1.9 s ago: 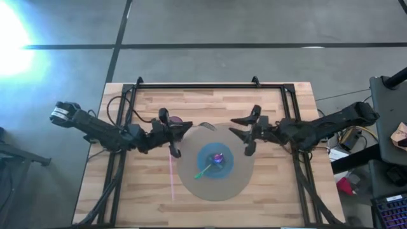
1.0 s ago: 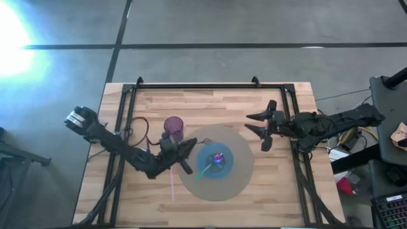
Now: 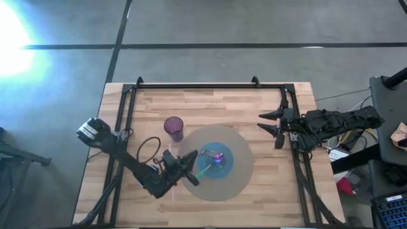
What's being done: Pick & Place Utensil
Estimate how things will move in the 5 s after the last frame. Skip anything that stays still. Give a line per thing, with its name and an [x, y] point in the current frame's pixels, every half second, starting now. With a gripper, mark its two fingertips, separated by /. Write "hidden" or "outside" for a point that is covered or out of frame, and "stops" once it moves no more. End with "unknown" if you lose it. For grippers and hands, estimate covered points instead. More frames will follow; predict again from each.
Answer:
silver fork: [198, 155] [200, 157] [202, 159] [204, 161] [205, 159] stops
robot's left gripper: [197, 152]/[197, 152] [198, 156]/[198, 156] [200, 157]/[200, 157] [201, 158]/[201, 158] [202, 155]/[202, 155] [203, 153]/[203, 153] [204, 151]/[204, 151] [205, 150]/[205, 150] [206, 151]/[206, 151] [206, 151]/[206, 151] [202, 150]/[202, 150]

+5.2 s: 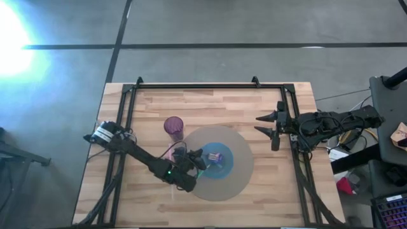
robot's left gripper: [202, 150]/[202, 150] [202, 151]/[202, 151] [201, 151]/[202, 151] [201, 151]/[202, 152] [200, 149]/[201, 150] [196, 142]/[201, 146] [189, 138]/[192, 144] [182, 129]/[184, 137] [178, 138]/[183, 143] [180, 165]/[186, 169] [173, 168]/[180, 171]

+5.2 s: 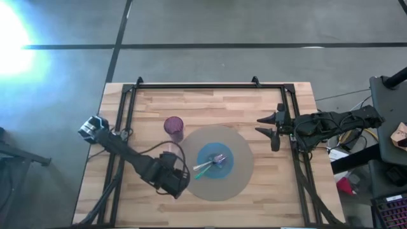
robot's left gripper: [170, 173]/[177, 176] [170, 178]/[177, 180] [168, 176]/[175, 177] [168, 175]/[175, 176] [168, 174]/[175, 175] [168, 174]/[175, 176] [169, 175]/[174, 176] [170, 175]/[175, 177] [170, 175]/[174, 176] [170, 176]/[170, 176] [168, 177]/[168, 177]

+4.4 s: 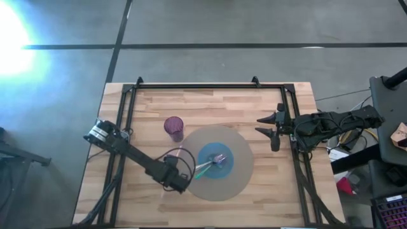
pink straw: [170, 172] [169, 173] [168, 174] [168, 177] [171, 163] [174, 137] [170, 122] [168, 116] [171, 113] [176, 113] [177, 113]
robot's left gripper: [170, 176]/[170, 176] [169, 177]/[169, 177] [167, 177]/[167, 177] [166, 182]/[166, 182] [173, 170]/[173, 170] [175, 143]/[175, 143] [169, 118]/[169, 118] [170, 116]/[170, 116] [173, 116]/[173, 116] [179, 116]/[179, 116] [176, 119]/[176, 119]

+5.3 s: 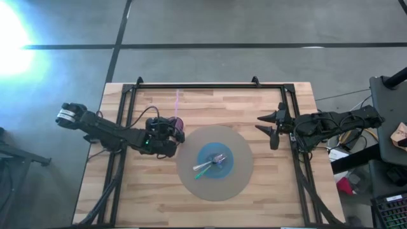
robot's left gripper: [177, 120]/[177, 120] [177, 120]/[177, 120] [175, 119]/[179, 121] [177, 118]/[182, 120] [179, 114]/[184, 117] [171, 116]/[174, 120] [163, 122]/[163, 122] [164, 144]/[164, 144] [158, 146]/[158, 146] stops
robot's right gripper: [255, 126]/[257, 119] [255, 126]/[257, 119] [255, 126]/[257, 119] [255, 126]/[257, 119] [255, 126]/[257, 119] [261, 121]/[262, 114] [274, 112]/[275, 109] [276, 114]/[276, 114] [270, 123]/[270, 123] [261, 130]/[261, 130] [261, 132]/[261, 132]

